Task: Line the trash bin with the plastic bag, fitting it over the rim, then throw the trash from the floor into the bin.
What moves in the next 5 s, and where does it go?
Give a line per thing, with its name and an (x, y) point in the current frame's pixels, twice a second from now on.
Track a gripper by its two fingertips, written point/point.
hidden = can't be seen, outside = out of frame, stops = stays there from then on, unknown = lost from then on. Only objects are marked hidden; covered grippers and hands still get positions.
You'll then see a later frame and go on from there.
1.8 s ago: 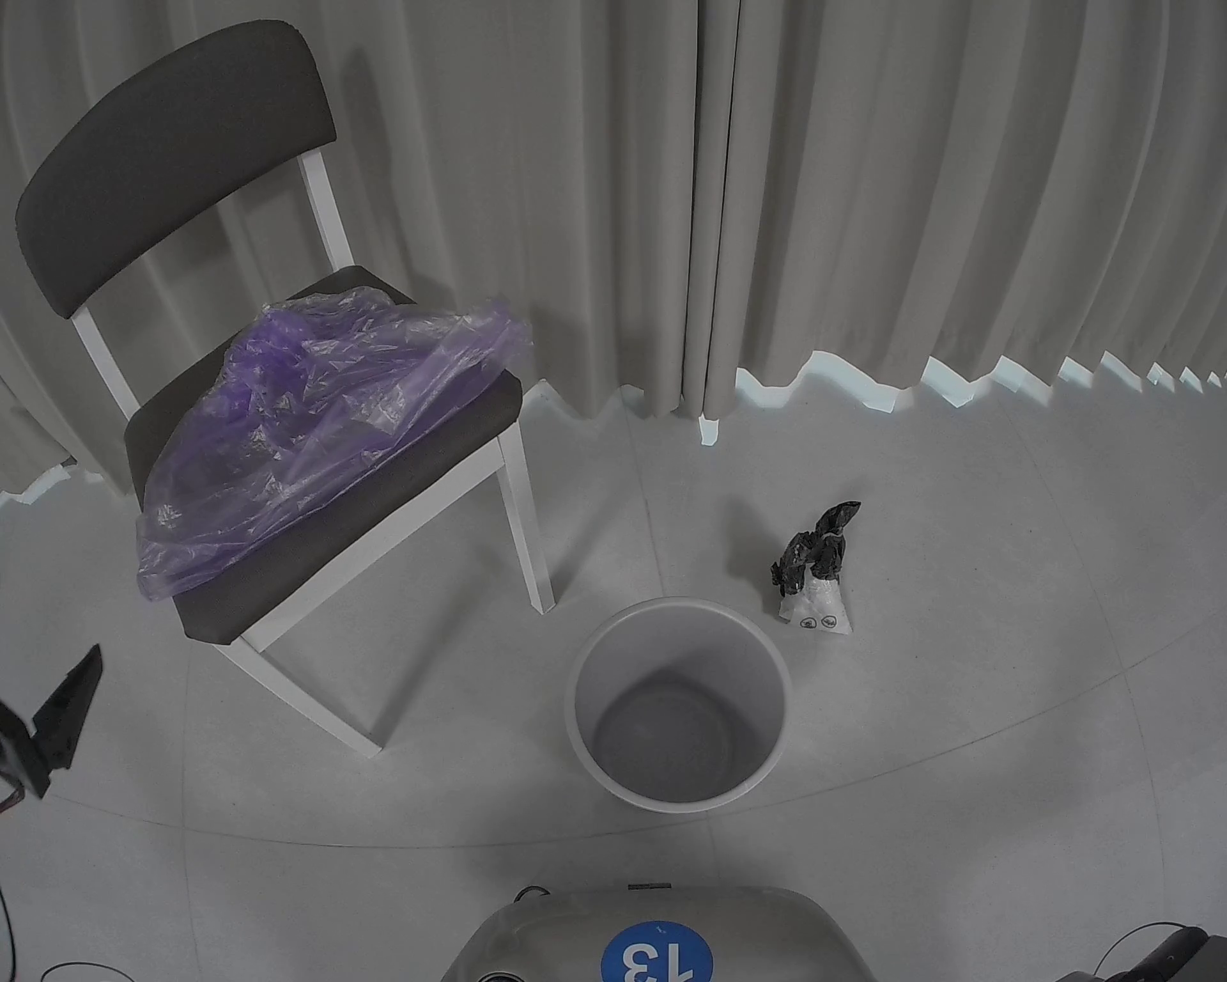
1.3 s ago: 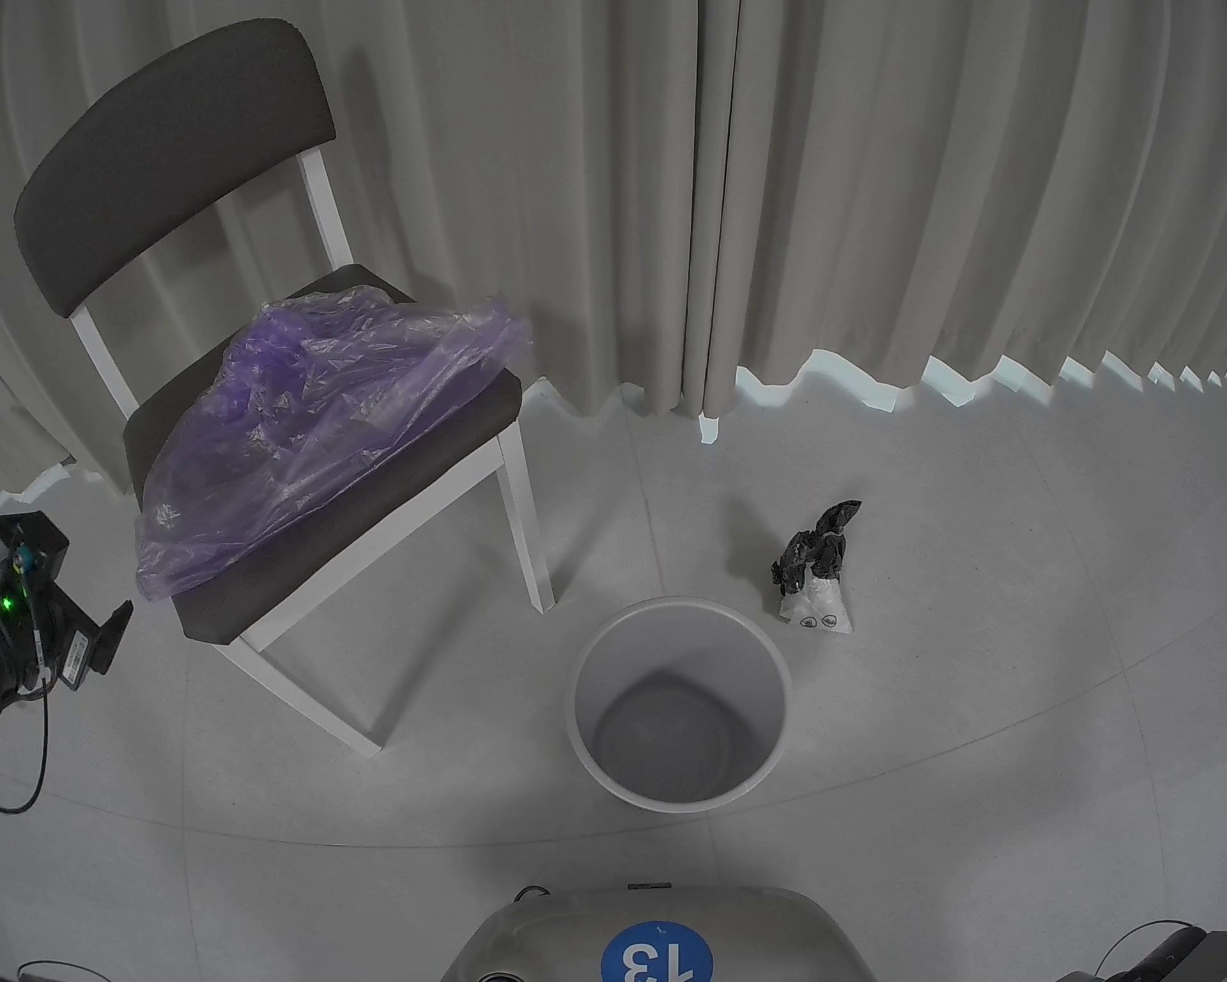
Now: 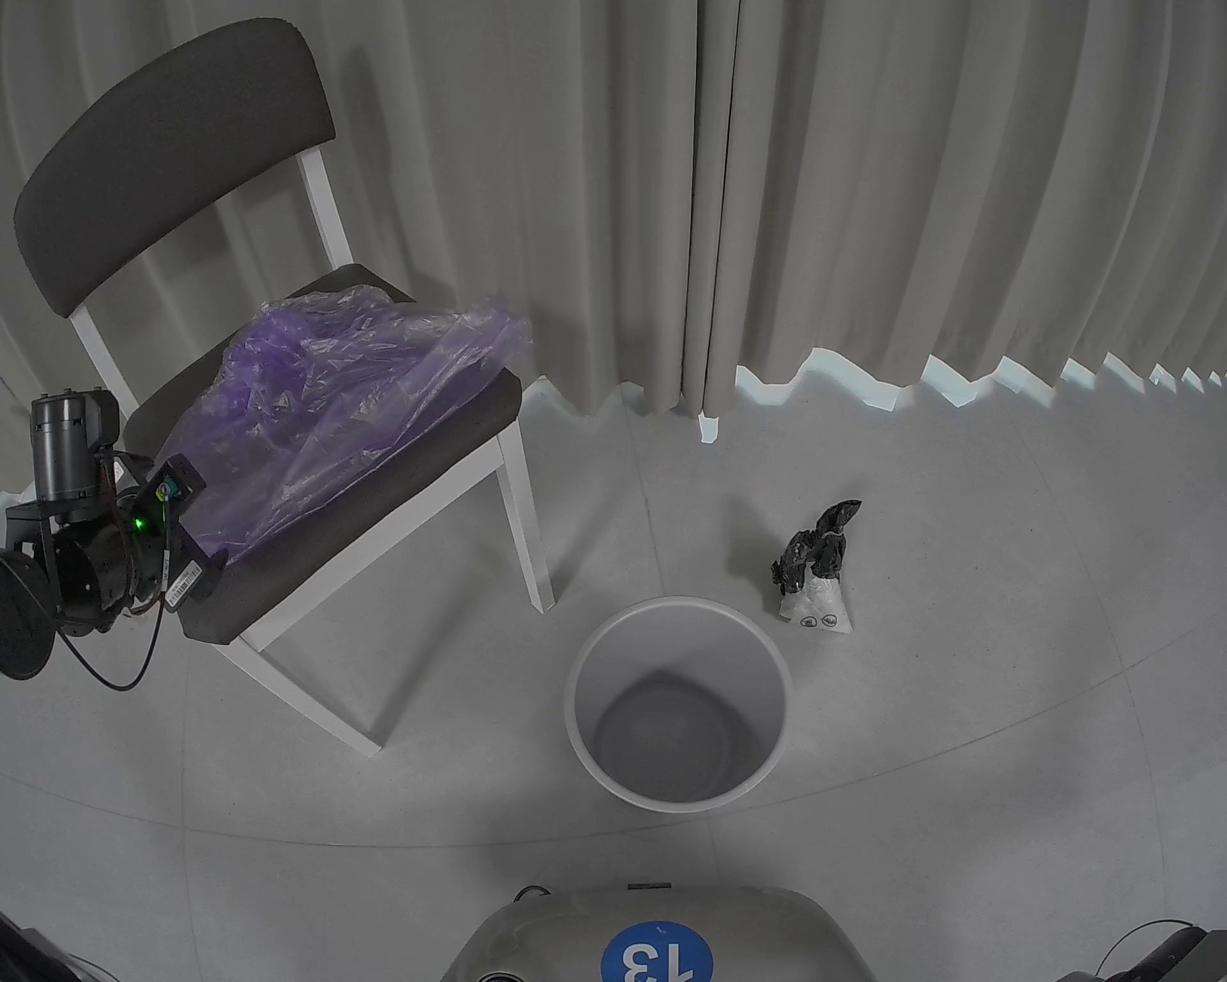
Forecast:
purple plastic bag: (316, 424) (316, 424) (316, 424) (316, 423) (318, 420) (320, 414) (323, 404) (330, 393) (339, 376) (346, 348) (356, 329)
robot's left gripper: (154, 471)/(221, 558) (145, 469)/(207, 560) (128, 468)/(190, 557) (150, 502)/(165, 524) (152, 497)/(155, 501) (140, 423)/(144, 427) (131, 378)/(135, 382) (153, 324)/(158, 328) (174, 283)/(179, 286) (206, 228)/(211, 231) (224, 148)/(230, 150)
robot's right gripper: outside outside outside outside outside (1224, 347)/outside (1194, 398)/(1223, 421) (1139, 527)/(1183, 490) (1114, 583)/(1151, 532) (1117, 580)/(1153, 533) (1126, 558)/(1167, 518)

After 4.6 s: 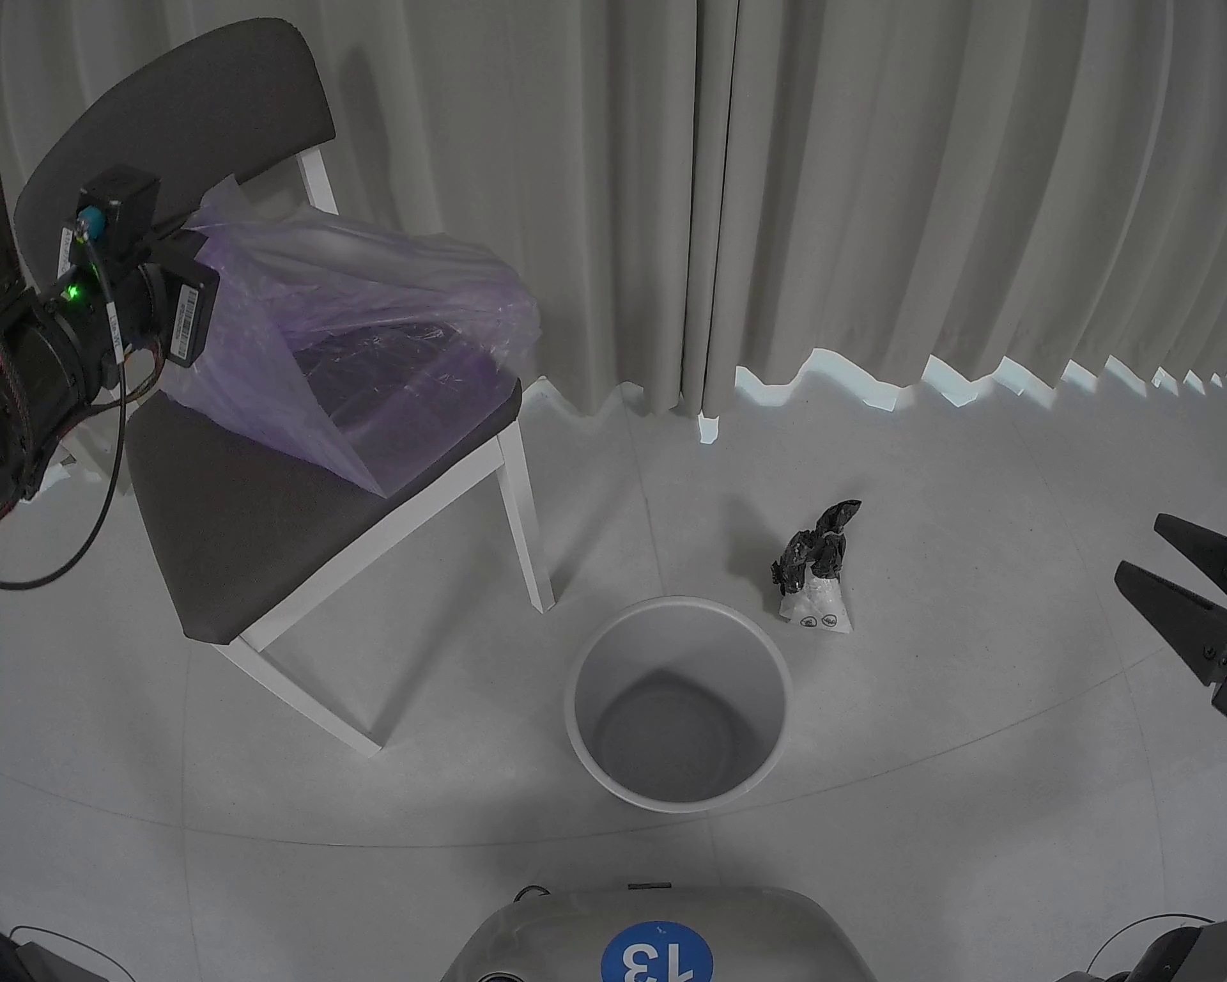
purple plastic bag: (347, 339) (358, 326) (353, 343) (338, 376) (340, 378) (371, 362) (382, 357) (371, 361) (356, 361) (360, 359) (376, 357)
robot's left gripper: (211, 216)/(216, 218) (223, 136)/(229, 138) (243, 92)/(249, 94) (273, 32)/(279, 33) (271, 15)/(278, 15) (268, 15)/(274, 15) (259, 22)/(265, 22) (248, 25)/(254, 24) stops
robot's right gripper: (1121, 569)/(1159, 526) (1129, 560)/(1167, 519) (1204, 618)/(1165, 552) (1173, 612)/(1138, 547) (1065, 586)/(1080, 525) (844, 659)/(919, 560) (634, 697)/(747, 595) (562, 687)/(683, 601) (495, 638)/(638, 577) (461, 563)/(617, 528) (466, 568)/(619, 531)

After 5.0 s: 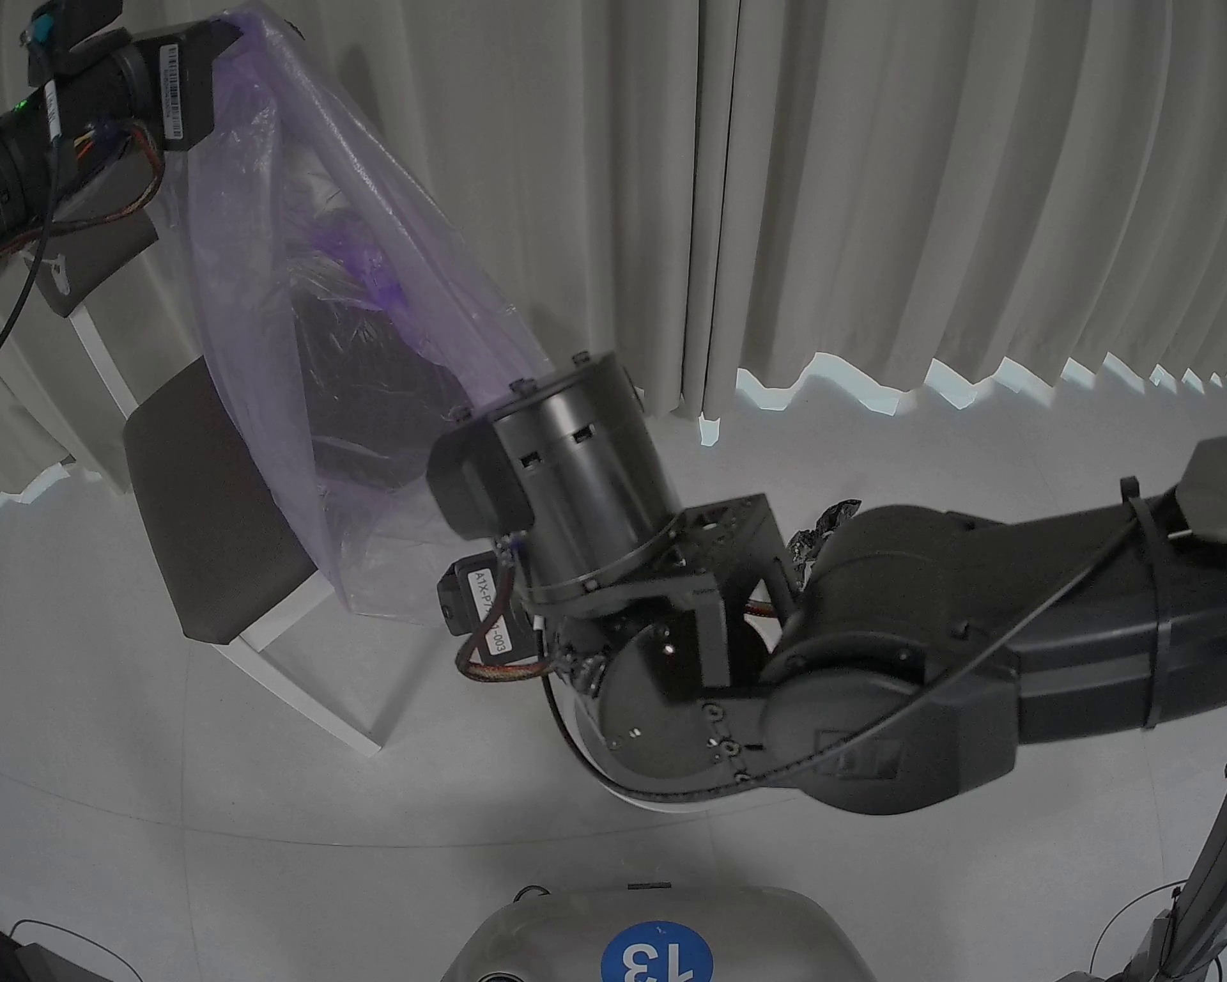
purple plastic bag: (376, 357) (374, 357) (383, 359) (417, 355) (506, 402) (662, 545) (741, 669) (730, 692) (701, 677) (692, 662) (679, 666)
robot's left gripper: (245, 23)/(251, 23) (244, 25)/(251, 25) (248, 28)/(254, 28) (250, 31)/(257, 30) (306, 107)/(312, 108) (435, 364)/(442, 367) (506, 522)/(513, 525) (496, 553)/(502, 555) (492, 541)/(499, 544) (523, 540)/(529, 542) (530, 570)/(536, 572)
robot's right gripper: (466, 568)/(619, 531) (507, 536)/(655, 504) (597, 517)/(604, 516) (602, 515)/(609, 514) (747, 521)/(755, 519) (953, 655)/(958, 652) (984, 684)/(988, 681) (952, 698)/(956, 695) (884, 698)/(888, 695) (871, 664)/(875, 661) (830, 685)/(833, 682)

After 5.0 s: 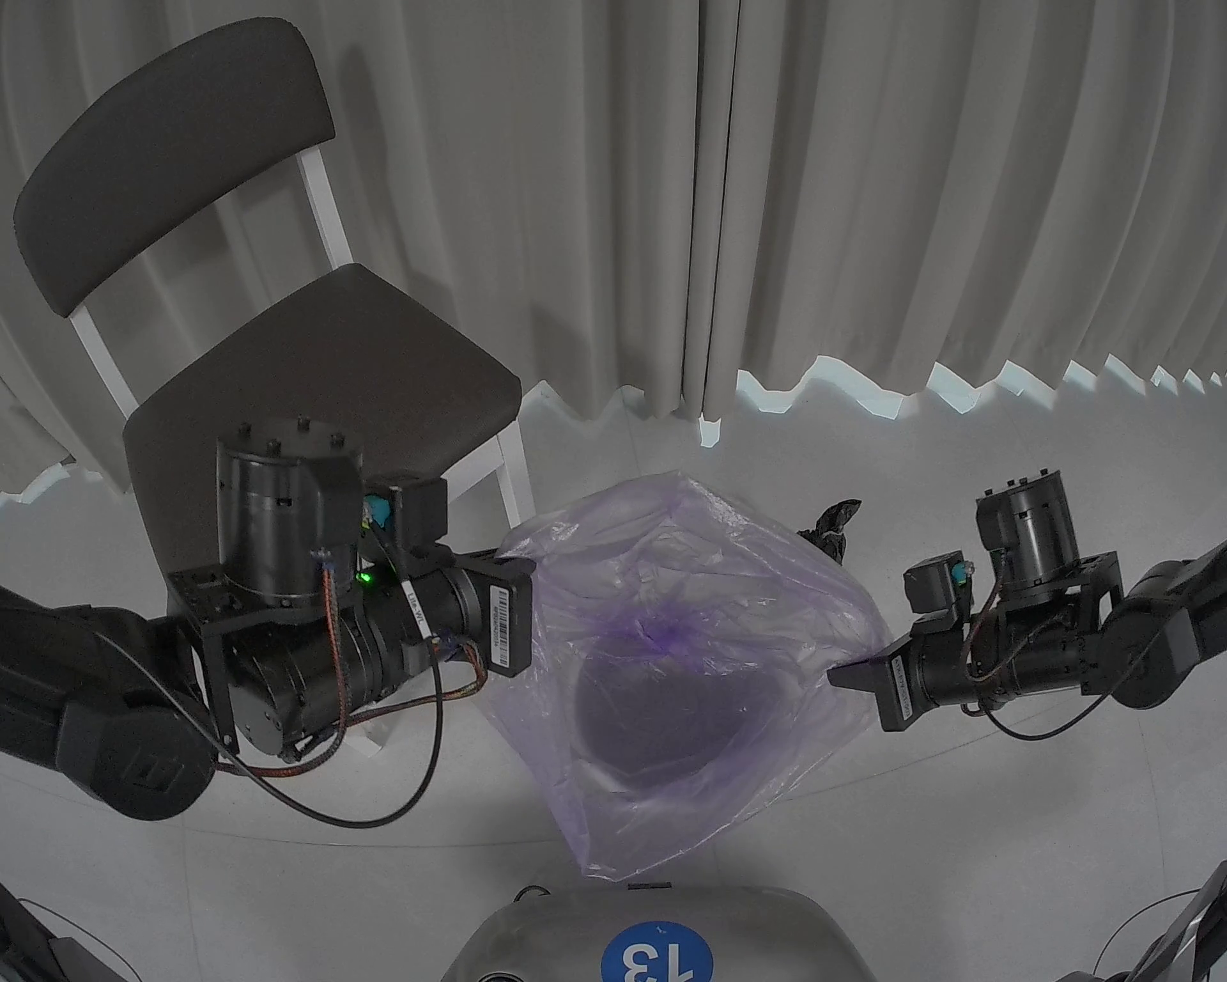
purple plastic bag: (679, 666) (694, 710) (698, 710) (697, 706) (695, 702) (694, 698) (690, 712) (685, 725) (681, 738) (703, 718) (717, 707)
robot's left gripper: (530, 570)/(536, 572) (565, 620)/(571, 622) (575, 596)/(580, 597) (573, 558)/(578, 558) (615, 566)/(620, 566) (543, 585)/(548, 585) (549, 587)/(554, 586) (515, 630)/(520, 629) (523, 641)/(527, 641) (574, 613)/(578, 613) (582, 600)/(587, 600)
robot's right gripper: (830, 685)/(833, 682) (847, 738)/(850, 736) (847, 729)/(850, 727) (836, 678)/(839, 678) (893, 681)/(896, 680) (850, 689)/(853, 688) (841, 698)/(844, 698) (858, 740)/(862, 739) (844, 746)/(847, 746) (856, 718)/(859, 717) (874, 687)/(877, 687)

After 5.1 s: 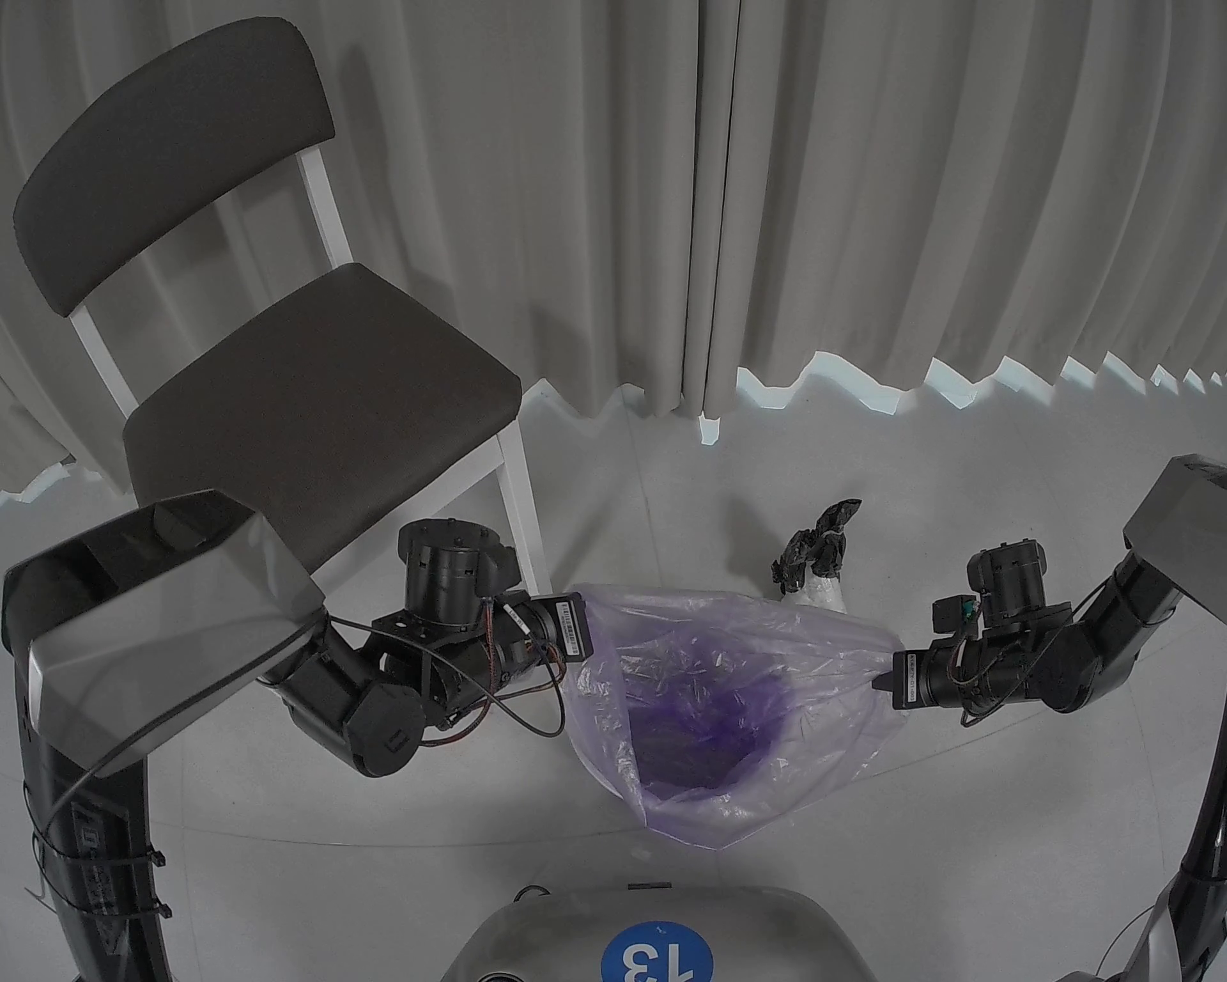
purple plastic bag: (717, 708) (698, 734) (691, 743) (693, 741) (694, 738) (694, 734) (689, 731) stops
robot's left gripper: (578, 610)/(582, 610) (533, 664)/(537, 663) (585, 643)/(589, 643) (605, 649)/(609, 649) (558, 657)/(562, 657) (548, 643)/(552, 643) (543, 628)/(547, 628) (533, 639)/(537, 639) (515, 644)/(519, 644) (531, 633)/(535, 633) (529, 637)/(533, 637)
robot's right gripper: (874, 689)/(877, 689) (844, 742)/(847, 742) (868, 707)/(871, 707) (881, 697)/(884, 697) (832, 734)/(835, 733) (847, 724)/(850, 723) (839, 731)/(842, 730) (832, 729)/(835, 728) (825, 731)/(828, 731) (829, 709)/(832, 709) (815, 722)/(841, 719)

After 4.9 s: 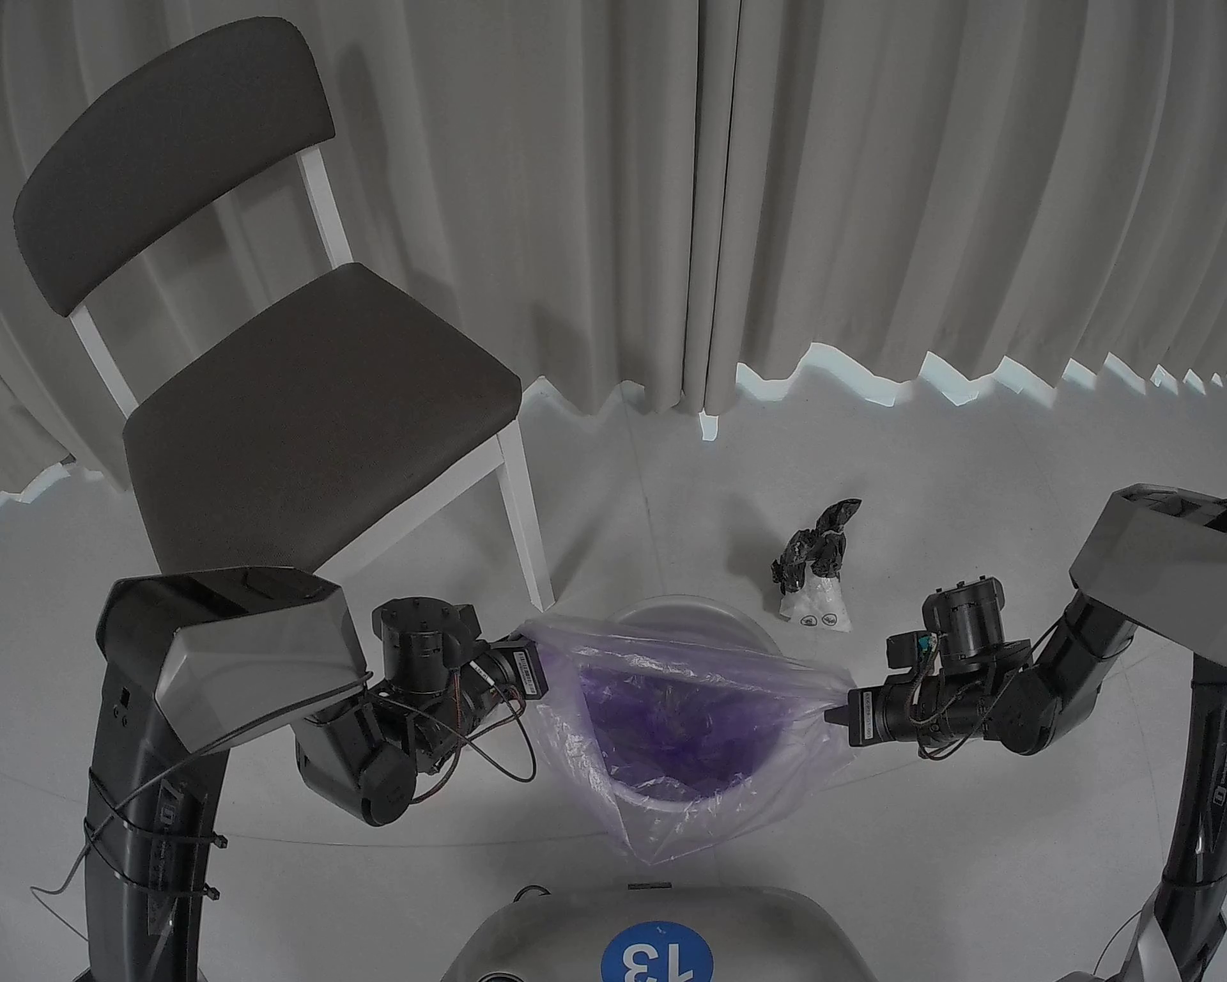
robot's left gripper: (530, 638)/(534, 637) (527, 636)/(530, 636) (518, 648)/(522, 648) (488, 656)/(548, 655) (451, 623)/(529, 618) (439, 628)/(518, 636) (417, 641)/(491, 648) (437, 633)/(515, 647) (459, 692)/(533, 710) (456, 674)/(531, 693) (456, 631)/(536, 653)
robot's right gripper: (825, 721)/(832, 720) (798, 719)/(865, 709) (782, 703)/(855, 691) (780, 700)/(853, 687) (780, 699)/(854, 686) (781, 701)/(855, 686) (781, 703)/(855, 687) (782, 702)/(855, 686) (782, 702)/(855, 687) (784, 703)/(857, 687) (782, 698)/(864, 656)

